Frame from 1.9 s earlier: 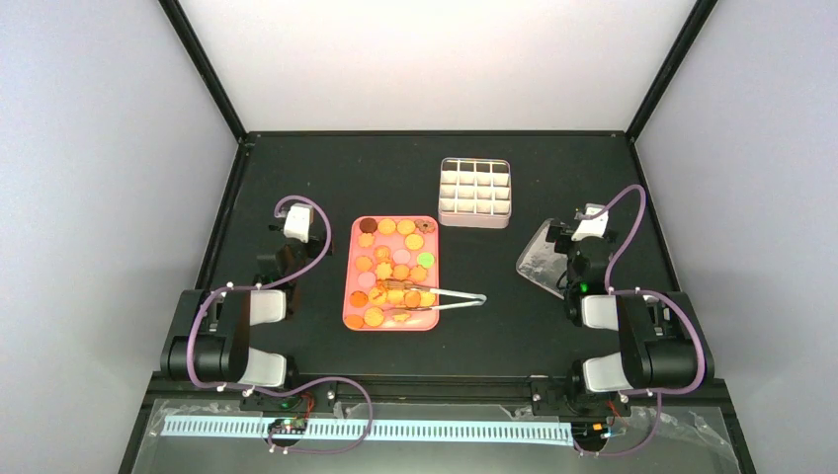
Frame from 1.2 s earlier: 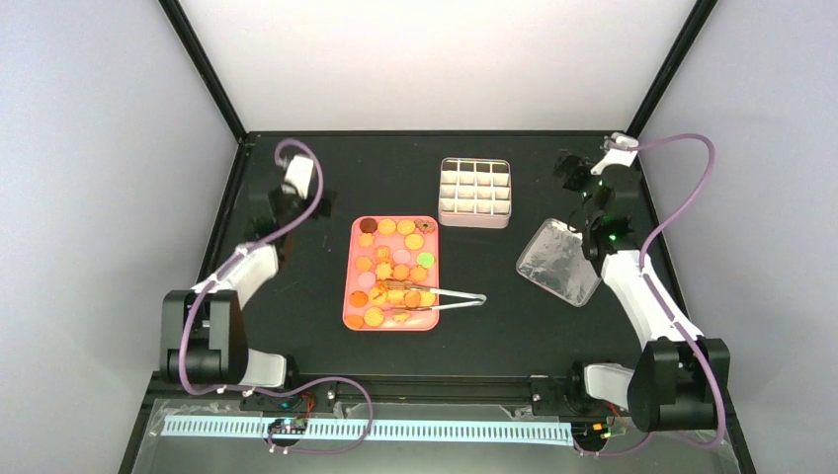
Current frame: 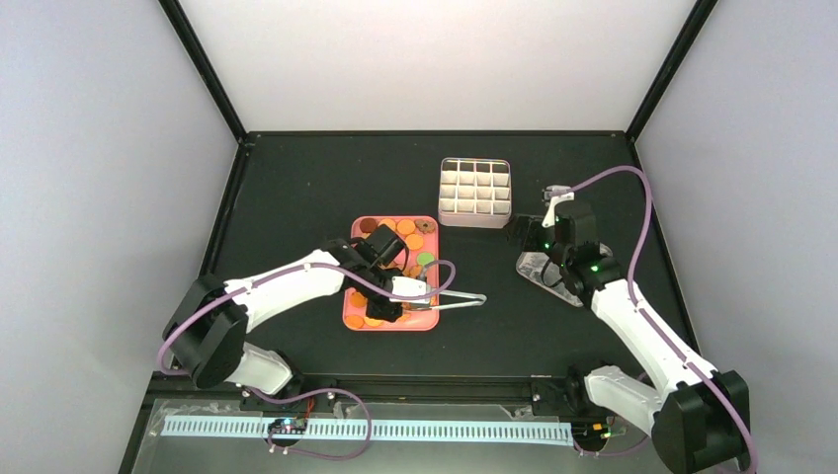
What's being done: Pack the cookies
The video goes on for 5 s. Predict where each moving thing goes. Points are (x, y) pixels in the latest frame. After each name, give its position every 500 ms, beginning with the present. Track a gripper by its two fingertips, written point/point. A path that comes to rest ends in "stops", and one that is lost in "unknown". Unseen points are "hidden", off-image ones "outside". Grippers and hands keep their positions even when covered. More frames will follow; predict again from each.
white-handled tongs: (435, 297) (436, 300) (404, 258) (372, 262) (373, 243) (374, 229) (375, 229) (376, 231) (384, 232) (399, 263) (407, 276)
tin with white compartments: (474, 192) (474, 192) (474, 192) (474, 192) (477, 194) (483, 218) (478, 249) (471, 270) (468, 277) stops
left gripper: (403, 282)/(397, 318) (403, 296)/(401, 312) (375, 260)/(371, 274) (359, 255)/(355, 267) (356, 240)/(352, 252) (357, 228)/(354, 240) (357, 228)/(354, 240) (358, 229)/(354, 241) (366, 225)/(362, 238) (385, 243)/(380, 255) (395, 250)/(390, 262)
right gripper: (511, 220)/(511, 242) (515, 211)/(516, 233) (496, 182)/(513, 192) (499, 187)/(513, 194) (500, 196)/(515, 201) (508, 222)/(522, 226) (506, 252)/(520, 254) (499, 272)/(513, 276) (476, 253)/(487, 264) (437, 245)/(435, 259) (413, 258)/(405, 278)

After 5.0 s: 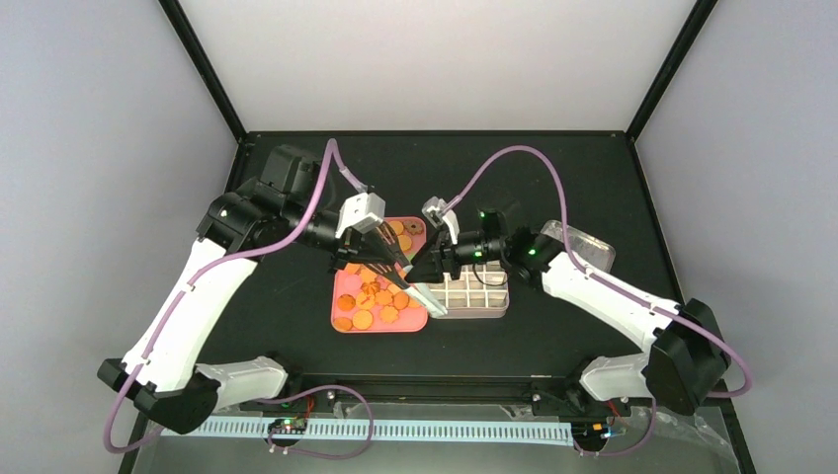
white-handled tongs: (407, 276) (412, 271) (413, 272) (412, 277) (409, 284) (407, 287) (405, 288) (402, 284) (406, 252) (419, 228) (430, 220)
left gripper: (395, 250)/(390, 262) (396, 245)/(389, 269) (399, 252)/(386, 294) (392, 263)/(373, 307) (390, 270)/(370, 309) (390, 273)/(371, 310) (388, 275)/(370, 311) (386, 274)/(369, 309) (379, 254)/(371, 275) (394, 248)/(390, 259) (408, 246)/(406, 256)
right gripper: (412, 258)/(405, 278) (424, 260)/(419, 279) (416, 261)/(419, 278) (409, 266)/(419, 284) (403, 271)/(415, 289) (398, 274)/(411, 293) (396, 276)/(410, 294) (399, 271)/(412, 290) (448, 228)/(434, 258) (475, 216)/(449, 253) (448, 238)/(436, 252)

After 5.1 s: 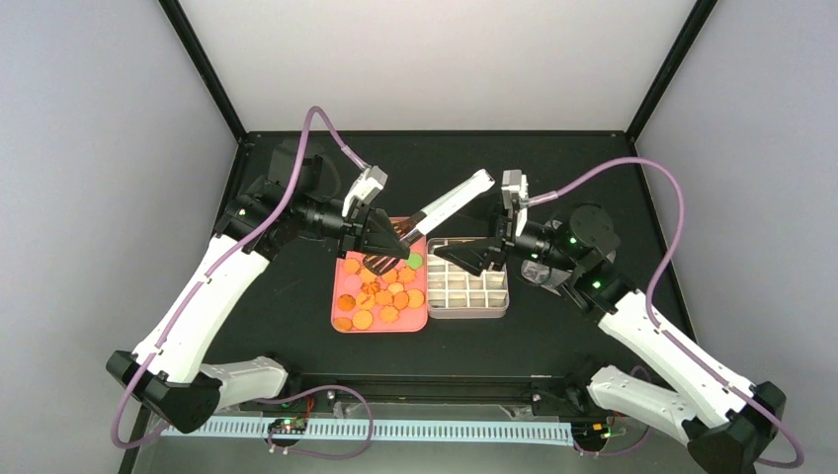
left gripper: (410, 246)/(407, 255) (409, 246)/(406, 255) (405, 251)/(402, 260) (406, 250)/(403, 258) (407, 247)/(404, 255) (408, 245)/(405, 253) (408, 245)/(405, 253) (404, 251)/(400, 260) (401, 255)/(397, 264) (399, 254)/(395, 264) (392, 233)/(389, 264)
right gripper: (444, 241)/(433, 251) (436, 238)/(427, 246) (428, 201)/(429, 235) (428, 202)/(427, 235) (429, 208)/(425, 227) (429, 210)/(424, 221) (428, 211)/(424, 219) (426, 217)/(422, 226) (426, 221)/(420, 230) (424, 219)/(419, 227) (419, 211)/(414, 219)

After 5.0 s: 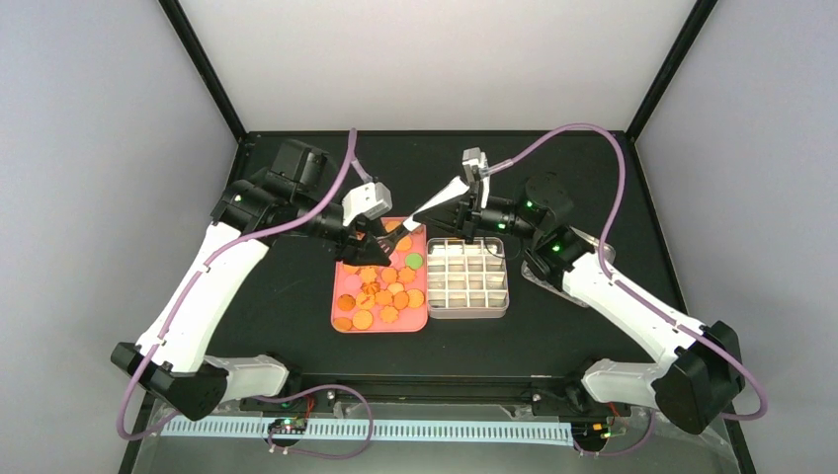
white-handled tongs: (420, 217) (394, 242) (384, 240) (371, 241) (365, 242) (363, 248) (369, 252) (376, 254) (387, 238) (433, 214) (445, 209)
orange flower-shaped cookie: (368, 275) (368, 275) (368, 275) (368, 275) (368, 275) (368, 275) (370, 275) (372, 273) (377, 258) (421, 235) (434, 233)
left gripper: (392, 232)/(389, 264) (324, 223)/(313, 241) (327, 242)/(318, 258) (329, 243)/(320, 259) (331, 241)/(322, 257) (333, 238)/(323, 254) (333, 238)/(323, 254) (333, 236)/(323, 251) (333, 236)/(323, 250) (339, 243)/(326, 254) (342, 245)/(327, 255)
right gripper: (419, 211)/(414, 219) (390, 238)/(386, 247) (375, 240)/(372, 249) (366, 237)/(362, 246) (362, 237)/(357, 246) (359, 245)/(355, 253) (365, 248)/(361, 257) (372, 249)/(368, 258) (382, 235)/(378, 244) (428, 211)/(427, 221) (440, 206)/(440, 216)

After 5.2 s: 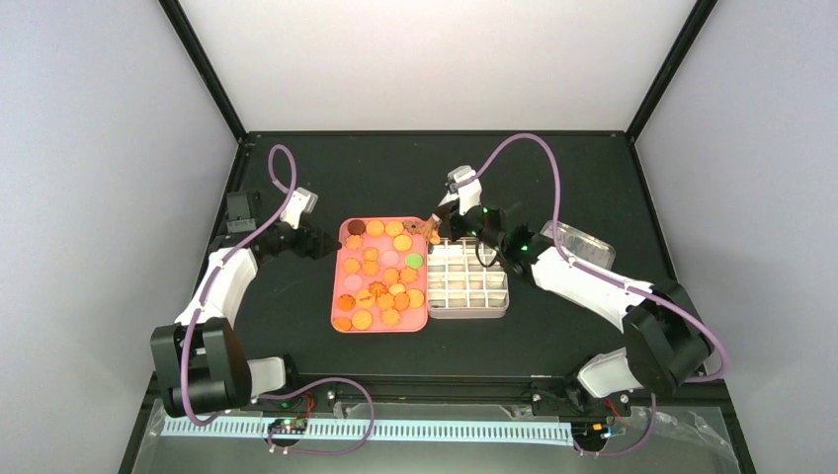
white-handled tongs: (444, 211) (445, 210) (437, 213) (415, 229) (395, 247) (393, 247) (397, 244) (427, 213) (457, 214) (466, 218) (467, 219)
orange scalloped cookie: (390, 276) (390, 276) (390, 276) (390, 276) (390, 275) (390, 272) (391, 268) (410, 235) (440, 237) (453, 242) (454, 244)
right gripper: (439, 207)/(439, 217) (440, 207)/(439, 217) (431, 210)/(428, 219) (409, 228)/(405, 236) (389, 246)/(385, 254) (388, 244)/(384, 252) (391, 242)/(387, 249) (421, 212)/(417, 220) (452, 212)/(448, 221) (462, 215)/(458, 224) (463, 215)/(460, 224)

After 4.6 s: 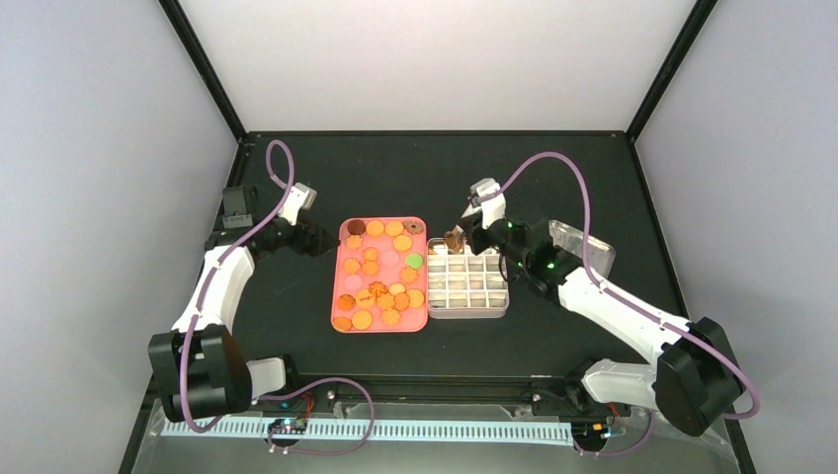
white-handled tongs: (467, 219) (467, 219) (446, 225) (409, 236) (379, 231) (373, 236) (374, 241) (381, 228) (379, 227) (373, 232) (367, 236)
right gripper: (463, 215)/(460, 224) (463, 215)/(460, 224) (442, 222)/(438, 230) (404, 233)/(401, 242) (374, 229)/(369, 237) (369, 233)/(364, 241) (369, 237)/(364, 245) (376, 226)/(370, 234) (375, 225)/(370, 233) (369, 228)/(364, 235) (363, 233)/(358, 240)

